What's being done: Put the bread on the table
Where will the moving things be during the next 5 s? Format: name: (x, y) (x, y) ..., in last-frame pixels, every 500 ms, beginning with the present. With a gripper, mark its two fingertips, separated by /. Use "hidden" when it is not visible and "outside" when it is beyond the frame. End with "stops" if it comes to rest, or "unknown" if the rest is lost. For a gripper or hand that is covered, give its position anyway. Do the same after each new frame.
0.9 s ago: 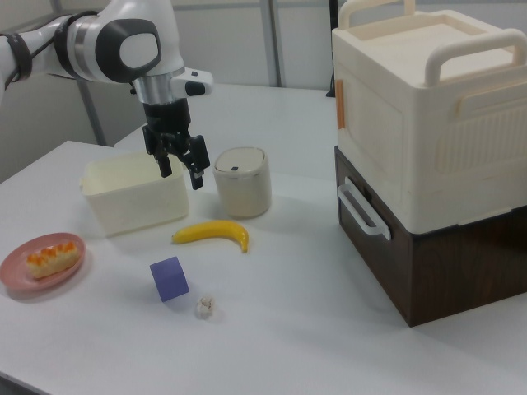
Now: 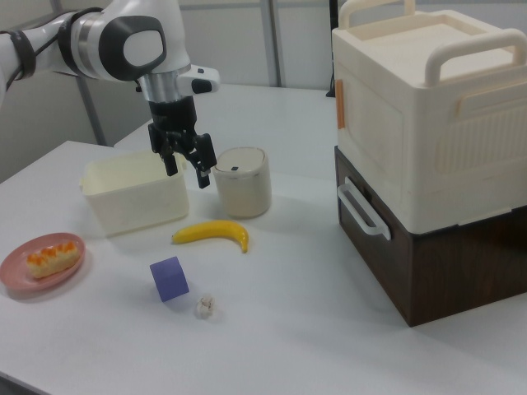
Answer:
gripper: (204, 185)/(175, 174) (206, 185)/(175, 175) (206, 185)/(175, 175) (205, 187)/(174, 177) (210, 191)/(177, 182) (209, 211)/(174, 202) (205, 211)/(170, 203) (147, 203)/(116, 192) (102, 211)/(78, 199) (61, 240)/(43, 228) (56, 254)/(41, 241)

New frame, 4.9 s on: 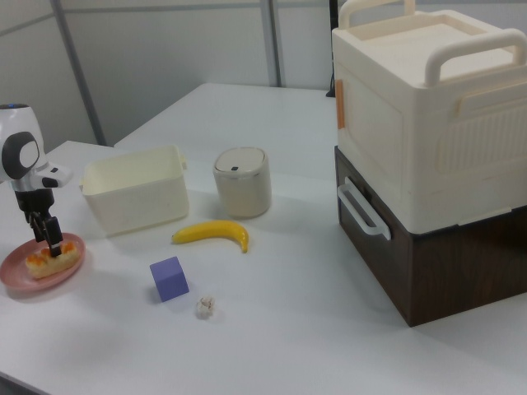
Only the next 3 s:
bread roll with orange topping: (53, 260) (50, 258) (94, 253) (152, 248) (200, 246) (212, 260) (224, 273)
gripper: (56, 254)/(42, 241) (56, 255)/(47, 248) (69, 239)/(66, 237) (140, 219)/(134, 217) (214, 231)/(199, 224) (248, 225)/(219, 211) (212, 187)/(182, 175)

